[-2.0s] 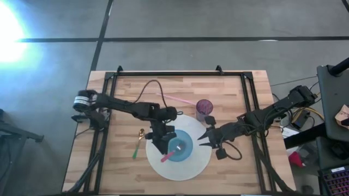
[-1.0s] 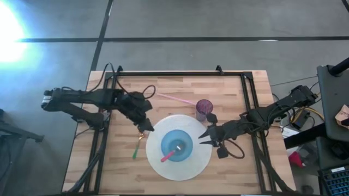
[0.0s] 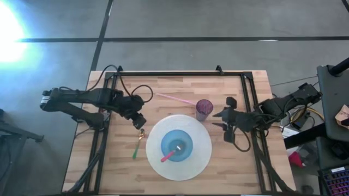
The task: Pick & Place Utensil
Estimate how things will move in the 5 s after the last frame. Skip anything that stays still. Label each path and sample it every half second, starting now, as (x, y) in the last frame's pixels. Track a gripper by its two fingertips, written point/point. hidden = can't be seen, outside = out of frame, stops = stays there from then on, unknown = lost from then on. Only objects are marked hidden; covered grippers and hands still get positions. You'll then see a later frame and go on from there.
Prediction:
robot's left gripper: (140, 116)/(144, 120) (137, 120)/(142, 124) (136, 127)/(141, 132) (134, 135)/(140, 138) (133, 137)/(139, 140) (134, 139)/(140, 142) (136, 141)/(142, 144) (137, 145)/(143, 148) (136, 144)/(142, 147) (135, 145)/(141, 147) (137, 145)/(138, 146)

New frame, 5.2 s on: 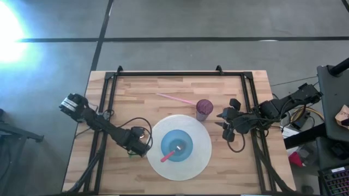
gold spoon with green handle: (138, 144) (137, 144) (137, 144) (137, 143) (137, 139) (141, 134) (151, 128) (161, 130) (170, 131) (174, 133) (176, 135)
robot's left gripper: (137, 146)/(137, 146) (136, 146)/(136, 146) (136, 145)/(136, 145) (136, 144)/(136, 144) (136, 144)/(136, 144) (143, 137)/(143, 137) (151, 131)/(151, 131) (159, 128)/(159, 128) (166, 127)/(166, 127) (172, 130)/(172, 130) (176, 133)/(176, 133)
robot's right gripper: (215, 123)/(217, 117) (215, 123)/(217, 117) (215, 123)/(216, 117) (215, 122)/(216, 117) (215, 123)/(216, 117) (215, 124)/(216, 118) (215, 127)/(216, 121) (213, 127)/(214, 122) (209, 127)/(211, 122) (198, 132)/(200, 128) (193, 133)/(195, 128)

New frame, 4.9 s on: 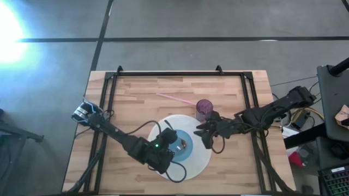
gold spoon with green handle: (176, 134) (177, 139) (179, 143) (181, 148) (181, 148) (182, 148) (184, 144) (187, 139) (193, 132) (206, 125) (209, 127)
robot's left gripper: (175, 132)/(175, 132) (179, 138)/(179, 138) (179, 142)/(179, 142) (179, 144)/(179, 144) (179, 144)/(179, 144) (179, 144)/(179, 144) (179, 144)/(179, 144) (179, 143)/(178, 144) (177, 136)/(175, 139) (165, 128)/(165, 133) (157, 121)/(158, 127)
robot's right gripper: (194, 132)/(197, 128) (188, 132)/(190, 127) (182, 126)/(184, 122) (177, 132)/(178, 127) (173, 134)/(174, 130) (172, 134)/(173, 131) (173, 133)/(173, 133) (174, 132)/(174, 131) (183, 122)/(183, 121) (201, 115)/(201, 114) (209, 118)/(209, 117)

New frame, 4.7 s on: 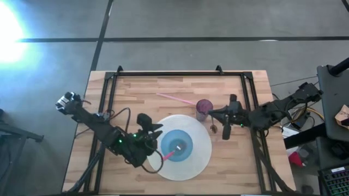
gold spoon with green handle: (213, 122) (207, 130) (197, 134) (191, 139) (189, 141) stops
robot's left gripper: (162, 125)/(162, 130) (155, 119)/(155, 125) (151, 118)/(152, 124) stops
robot's right gripper: (208, 112)/(208, 112) (208, 118)/(208, 118) (200, 122)/(201, 122) (193, 127)/(193, 127) (192, 131)/(192, 131) stops

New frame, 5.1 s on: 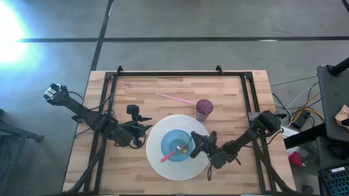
gold spoon with green handle: (188, 143) (188, 144) (188, 145) (180, 145) stops
robot's left gripper: (152, 118)/(152, 125) (152, 118)/(152, 125) (152, 118)/(152, 125) (152, 118)/(152, 125) (153, 114)/(154, 120) (156, 104)/(158, 112) (156, 91)/(157, 100) (158, 83)/(159, 91) (162, 85)/(161, 93) (163, 88)/(161, 95) (163, 90)/(161, 97)
robot's right gripper: (191, 133)/(192, 132) (190, 134)/(193, 132) (190, 134)/(194, 131) (194, 133)/(198, 130) (196, 132)/(200, 128) (204, 126)/(207, 121) (217, 112)/(220, 107) (222, 108)/(225, 102) (226, 102)/(229, 97) (230, 98)/(234, 93) (230, 98)/(234, 93)

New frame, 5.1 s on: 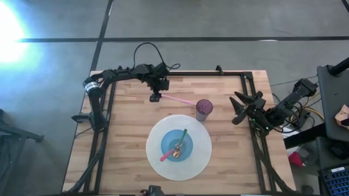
pink straw: (177, 99) (177, 99) (177, 99) (177, 99) (177, 99) (177, 98) (177, 98) (177, 97) (176, 92) (176, 82) (179, 81)
robot's left gripper: (162, 90)/(161, 97) (162, 91)/(161, 97) (162, 92)/(161, 98) (161, 91)/(160, 98) (159, 93)/(159, 97) (159, 95)/(159, 95) (159, 95)/(159, 95) (157, 95)/(157, 95) (157, 91)/(157, 91) (155, 82)/(155, 82) (160, 82)/(160, 82)

